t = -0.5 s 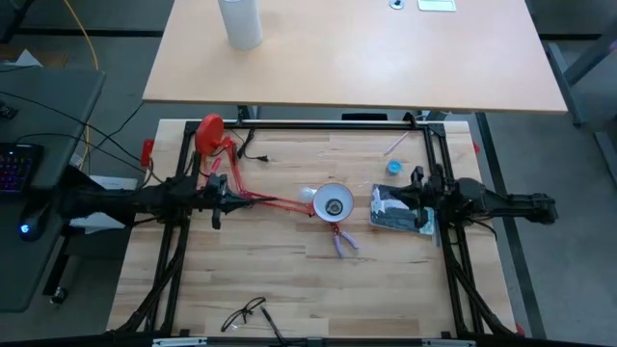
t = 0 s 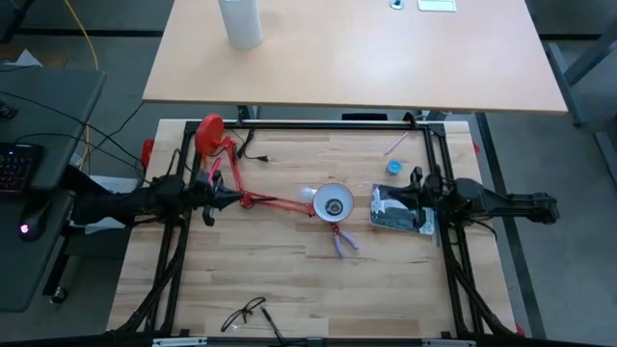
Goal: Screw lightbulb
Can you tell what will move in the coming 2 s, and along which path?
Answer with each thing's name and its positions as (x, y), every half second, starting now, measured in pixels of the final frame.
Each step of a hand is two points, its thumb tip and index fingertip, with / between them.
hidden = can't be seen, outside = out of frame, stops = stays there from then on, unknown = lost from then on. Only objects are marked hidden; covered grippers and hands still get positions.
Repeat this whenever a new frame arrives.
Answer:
human hand: outside (0, 329)/(7, 307) (2, 266)/(20, 243) (4, 228)/(28, 202) (4, 236)/(26, 204)

